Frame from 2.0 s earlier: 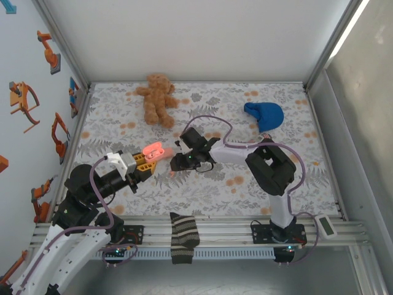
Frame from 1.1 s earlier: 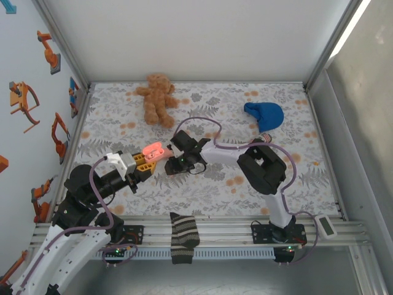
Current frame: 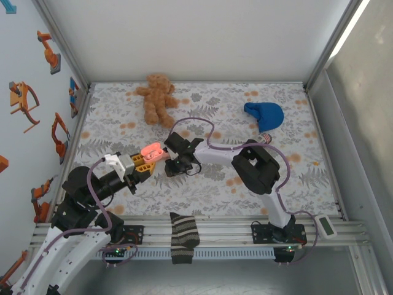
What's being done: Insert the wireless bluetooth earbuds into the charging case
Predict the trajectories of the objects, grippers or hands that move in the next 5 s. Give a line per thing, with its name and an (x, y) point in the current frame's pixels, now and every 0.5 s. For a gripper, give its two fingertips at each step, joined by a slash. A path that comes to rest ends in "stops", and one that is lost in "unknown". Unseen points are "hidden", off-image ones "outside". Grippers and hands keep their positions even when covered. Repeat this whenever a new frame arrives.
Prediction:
pink charging case: (152, 152) (152, 152) (156, 150) (163, 146) (173, 142) (179, 142) (181, 143) stops
robot's left gripper: (151, 158)/(153, 162) (151, 157)/(153, 162) (152, 157)/(154, 161) (162, 152)/(164, 156) (172, 147)/(174, 151) (178, 149)/(179, 153) stops
robot's right gripper: (168, 174)/(172, 173) (169, 173)/(172, 172) (181, 158)/(184, 157) (200, 140)/(202, 137) (207, 136)/(209, 133) (202, 136)/(203, 133) (195, 137)/(195, 133) (189, 140)/(189, 136) (189, 141)/(189, 137) (188, 143)/(188, 139) (187, 144)/(187, 140)

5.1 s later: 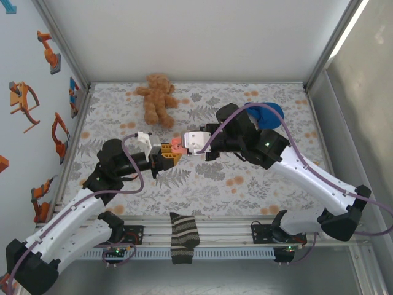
pink charging case: (180, 146) (180, 145) (179, 141) (180, 138) (182, 135) (184, 132) (185, 134) (187, 138) (184, 141) stops
robot's left gripper: (178, 151)/(180, 156) (179, 151)/(180, 155) (177, 148)/(179, 152) (178, 142)/(179, 147) (185, 140)/(186, 145) (185, 139)/(186, 144) (186, 140)/(187, 145) (186, 141)/(187, 145) (183, 144)/(184, 149) stops
robot's right gripper: (187, 145)/(187, 140) (187, 149)/(186, 141) (192, 135)/(197, 119) (203, 121)/(217, 107) (192, 122)/(199, 117) (183, 132)/(188, 128) (185, 133)/(189, 128) (192, 135)/(198, 125) (201, 151)/(205, 133) (193, 155)/(194, 138) (189, 152)/(189, 140)

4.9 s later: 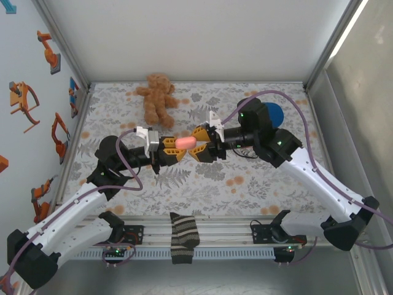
pink charging case: (185, 143) (188, 142) (191, 141) (194, 140) (201, 147) (205, 161) (209, 171) (211, 175) stops
robot's left gripper: (184, 146)/(185, 151) (185, 148)/(185, 153) (183, 143)/(185, 155) (170, 144)/(177, 163) (146, 143)/(161, 161) (143, 145)/(159, 162) (142, 144)/(159, 161) (142, 145)/(159, 162) (142, 145)/(159, 162) (144, 144)/(161, 161) (137, 140)/(157, 155)
robot's right gripper: (189, 153)/(190, 140) (188, 148)/(188, 142) (188, 147)/(188, 142) (196, 141)/(197, 137) (202, 146)/(205, 143) (204, 161)/(207, 160) (208, 171)/(211, 170) (211, 173)/(213, 173) (210, 174)/(213, 174) (212, 174)/(218, 173) (215, 162)/(223, 159)

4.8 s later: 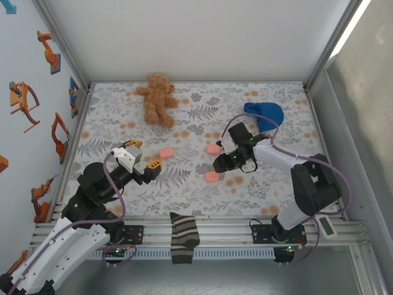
pink charging case: (166, 153) (166, 153) (166, 153) (166, 153) (166, 153) (166, 153) (166, 153) (167, 154) (168, 152) (179, 142) (179, 142)
robot's left gripper: (142, 143)/(160, 158) (129, 141)/(151, 151) (110, 147)/(133, 147) (101, 156)/(121, 149) (104, 157)/(122, 149) (105, 157)/(123, 149) (105, 158)/(124, 149) (106, 157)/(124, 149) (111, 154)/(128, 147) (129, 145)/(142, 146) (155, 146)/(162, 151)
robot's right gripper: (215, 169)/(223, 167) (213, 152)/(222, 145) (203, 142)/(216, 127) (179, 152)/(181, 130) (174, 158)/(172, 140) (170, 159)/(167, 145) (168, 161)/(166, 148) (168, 159)/(166, 151) (171, 157)/(170, 149) (180, 147)/(180, 137) (182, 142)/(183, 131)

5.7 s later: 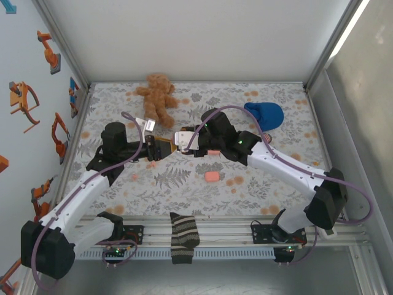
pink charging case: (179, 143) (178, 143) (177, 143) (175, 140) (173, 138) (171, 139) (170, 142) (170, 143) (169, 141) (162, 137) (146, 129)
robot's left gripper: (170, 142)/(176, 147) (174, 142)/(178, 145) (176, 142)/(178, 144) (176, 142)/(178, 143) (175, 141)/(177, 142) (171, 142)/(172, 145) (168, 145)/(170, 150) (168, 146)/(169, 151) (168, 145)/(169, 150) (167, 145)/(169, 150) (152, 139)/(155, 142)
robot's right gripper: (180, 146)/(181, 135) (179, 147)/(179, 136) (179, 146)/(180, 135) (179, 144)/(179, 134) (177, 149)/(179, 129) (186, 149)/(192, 123) (180, 151)/(185, 125) (175, 146)/(180, 120) (175, 138)/(182, 112) (178, 137)/(186, 111) (187, 143)/(198, 126)

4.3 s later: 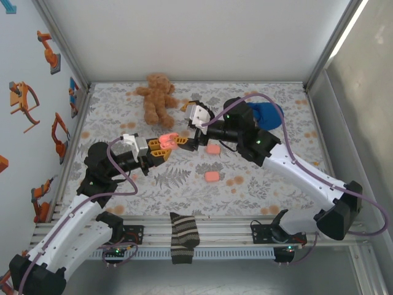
pink charging case: (169, 141) (152, 132) (136, 124) (132, 119) (129, 114) (130, 114) (130, 114) (130, 114) (130, 114) (130, 115) (132, 119)
robot's left gripper: (168, 146)/(170, 151) (161, 142)/(163, 146) (136, 129)/(140, 132) (131, 122)/(135, 125) (129, 120)/(133, 123) (131, 120)/(135, 123) (131, 120)/(135, 123) (131, 120)/(135, 123) (131, 120)/(135, 123) (131, 120)/(135, 124) (132, 124)/(136, 127)
robot's right gripper: (174, 137)/(181, 112) (184, 132)/(196, 112) (174, 158)/(182, 142) (145, 165)/(150, 153) (135, 174)/(138, 164) (130, 177)/(133, 168) (129, 180)/(132, 172) (130, 180)/(132, 174) (132, 180)/(133, 176) (135, 181)/(135, 179) (141, 174)/(142, 172)

